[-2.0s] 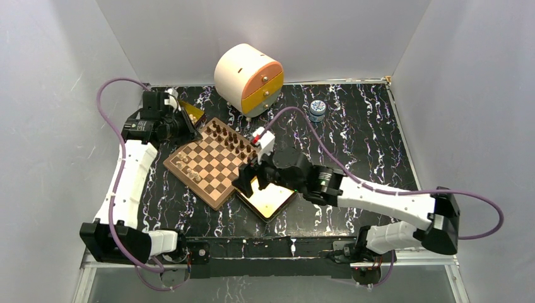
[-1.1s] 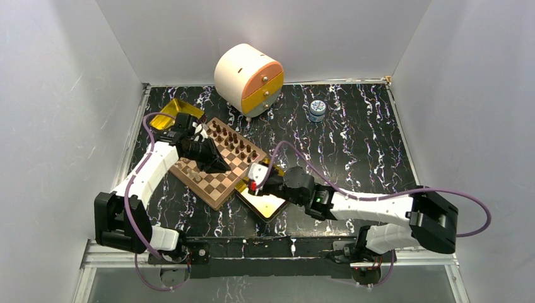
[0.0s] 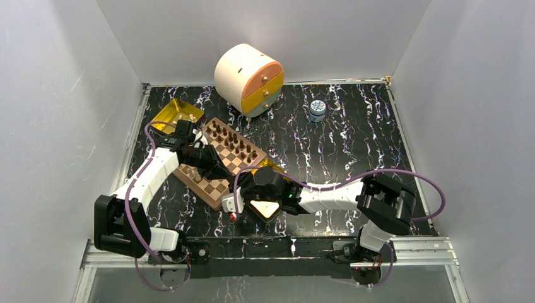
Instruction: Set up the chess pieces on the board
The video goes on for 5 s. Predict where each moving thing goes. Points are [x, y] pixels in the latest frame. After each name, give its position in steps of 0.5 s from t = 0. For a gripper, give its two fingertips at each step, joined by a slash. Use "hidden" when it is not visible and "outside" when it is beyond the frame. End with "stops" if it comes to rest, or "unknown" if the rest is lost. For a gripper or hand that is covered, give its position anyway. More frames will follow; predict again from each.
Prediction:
robot's left gripper: [230, 177]/[232, 175] [229, 176]/[231, 174] [213, 141]/[226, 129] [183, 102]/[202, 88] [177, 106]/[197, 92] [178, 108]/[198, 94] [180, 110]/[199, 97] [182, 112]/[201, 99] [182, 113]/[201, 100] [183, 114]/[201, 101] [178, 128]/[197, 119]
robot's right gripper: [228, 185]/[226, 179] [226, 180]/[225, 178] [222, 182]/[222, 180] [211, 182]/[212, 181] [214, 182]/[215, 181] [216, 184]/[217, 183] [216, 184]/[217, 183] [216, 184]/[217, 183] [217, 185]/[218, 183] [213, 189]/[221, 180] [212, 177]/[225, 161]

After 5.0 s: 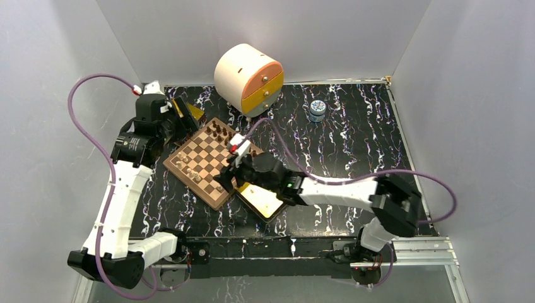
robot's left gripper: [178, 130]/[196, 121] [197, 154]/[200, 153] [202, 169]/[202, 169] [202, 174]/[202, 174] [204, 168]/[205, 168] [200, 172]/[200, 172] [200, 173]/[200, 173] [200, 173]/[200, 173] [199, 175]/[200, 175] [199, 176]/[200, 176] [199, 141]/[208, 140]
robot's right gripper: [213, 176]/[226, 161] [246, 185]/[263, 167] [257, 187]/[274, 169] [257, 188]/[274, 171] [256, 189]/[273, 172] [256, 189]/[273, 172] [256, 189]/[273, 172] [257, 187]/[274, 170] stops

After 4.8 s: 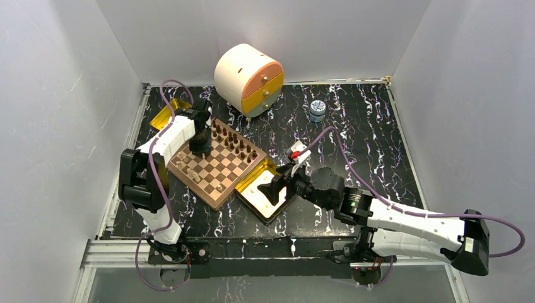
light wooden chess piece: hidden hidden [177, 123] hidden hidden hidden hidden hidden hidden [203, 120] [220, 131]
robot's left gripper: [202, 158]/[205, 157] [182, 123]/[193, 120] [173, 113]/[179, 111] [173, 119]/[178, 117] [174, 124]/[179, 122] [174, 126]/[179, 124] [176, 124]/[179, 123] [175, 121]/[178, 120] [178, 113]/[181, 112] [197, 123]/[200, 122] [222, 136]/[224, 136]
robot's right gripper: [258, 185]/[276, 169] [263, 182]/[282, 169] [266, 178]/[287, 167] [262, 178]/[283, 166] [262, 177]/[284, 164] [262, 175]/[284, 163] [262, 175]/[284, 163] [262, 175]/[283, 163] [263, 177]/[284, 168] [256, 157]/[276, 153] [244, 134]/[248, 134]

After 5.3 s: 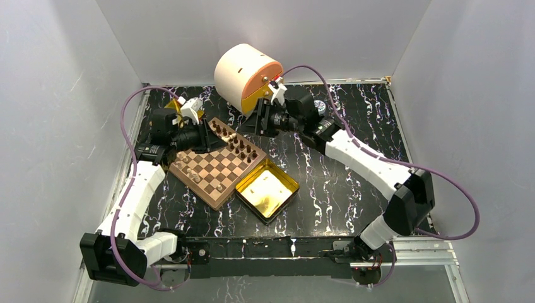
light wooden chess piece: [228, 140] [229, 141] [231, 143] [232, 144] hidden [177, 104] [152, 97] stops
robot's left gripper: [224, 143]/[226, 143] [227, 146]/[229, 146] [228, 146]/[230, 146] [227, 146]/[229, 146] [209, 138]/[213, 137] [179, 107]/[183, 105] [156, 100]/[160, 98] stops
robot's right gripper: [238, 129]/[247, 131] [234, 134]/[241, 137] [233, 135]/[238, 137] [235, 136]/[237, 137] [240, 142]/[243, 143] [209, 168]/[211, 168] [203, 181]/[205, 180] [204, 180]/[206, 178] [202, 179]/[205, 177] [201, 179]/[204, 178] [197, 181]/[205, 177]

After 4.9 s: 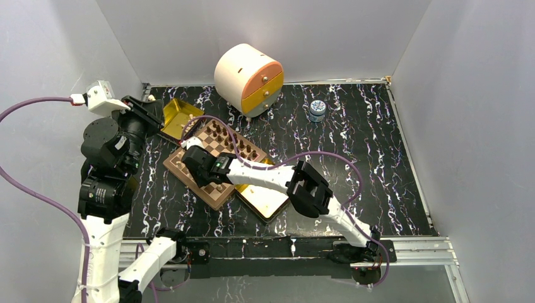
light wooden chess piece: [151, 98] [162, 101] [195, 111] [223, 116] [236, 134] [242, 152] [242, 155] [241, 156] [242, 154] hidden hidden
robot's left gripper: [157, 101]/[160, 99] [166, 105]/[170, 104] [196, 113]/[200, 112] [225, 121]/[227, 121] [239, 138]/[241, 140] [241, 151]/[242, 155] [242, 154]/[243, 158] [242, 155]/[243, 158] [239, 149]/[243, 162] [224, 128]/[239, 142] [188, 128]/[211, 119]
robot's right gripper: [199, 181]/[205, 177] [194, 183]/[207, 175] [211, 152]/[226, 146] [242, 133]/[248, 133] [244, 124]/[249, 125] [245, 142]/[250, 143] [242, 146]/[247, 148] [241, 149]/[243, 150] [242, 149]/[243, 149] [249, 148]/[251, 147] [229, 169]/[230, 168]

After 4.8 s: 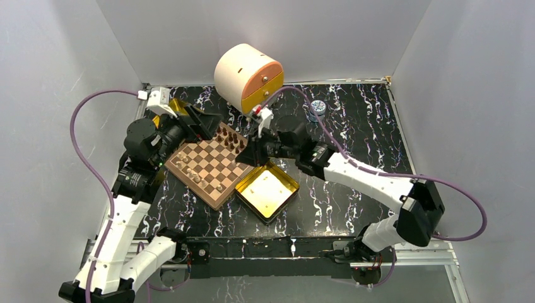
robot's left gripper: [201, 116]/[221, 114] [178, 133]/[202, 120] [171, 133]/[193, 116] [165, 129]/[187, 111] [166, 130]/[188, 113] [164, 130]/[187, 113] [164, 130]/[186, 113] [163, 130]/[186, 113] [164, 137]/[190, 126] [194, 151]/[201, 151] [210, 164]/[211, 164]
robot's right gripper: [236, 158]/[238, 157] [217, 189]/[218, 187] [214, 195]/[216, 193] [214, 193]/[215, 191] [213, 193]/[214, 191] [212, 193]/[214, 191] [212, 193]/[214, 191] [211, 194]/[214, 191] [209, 193]/[217, 186] [230, 194]/[238, 186] [245, 186]/[253, 179]

